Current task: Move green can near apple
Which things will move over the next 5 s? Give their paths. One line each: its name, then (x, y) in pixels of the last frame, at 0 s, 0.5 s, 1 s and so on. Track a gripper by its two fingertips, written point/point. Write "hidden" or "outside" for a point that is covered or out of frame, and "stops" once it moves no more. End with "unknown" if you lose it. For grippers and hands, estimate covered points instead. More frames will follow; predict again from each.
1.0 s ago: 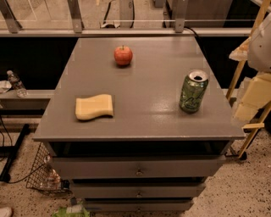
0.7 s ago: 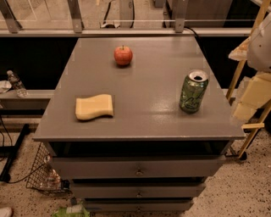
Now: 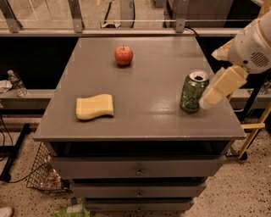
green soda can: (194, 92) (194, 92) (194, 92) (193, 92) (190, 93) (189, 90) (192, 79) (189, 70) (174, 64) (156, 58) (144, 56)
robot gripper: (203, 105)/(213, 55) (188, 99)/(205, 58) (183, 101)/(201, 63) (181, 102)/(199, 67) (180, 98)/(195, 72) (180, 92)/(194, 71) (183, 82)/(196, 59) (180, 73)/(193, 50) (165, 66)/(177, 44) (147, 59)/(157, 40) (135, 56)/(144, 38)

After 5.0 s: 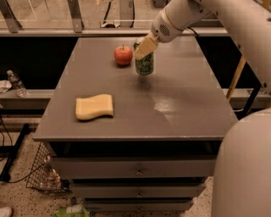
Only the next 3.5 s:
robot gripper: (135, 56)/(144, 38) (130, 54)/(140, 37) (130, 53)/(139, 37) (129, 54)/(139, 39) (130, 55)/(139, 39) (130, 56)/(139, 40) (130, 57)/(139, 40) (134, 58)/(144, 42)

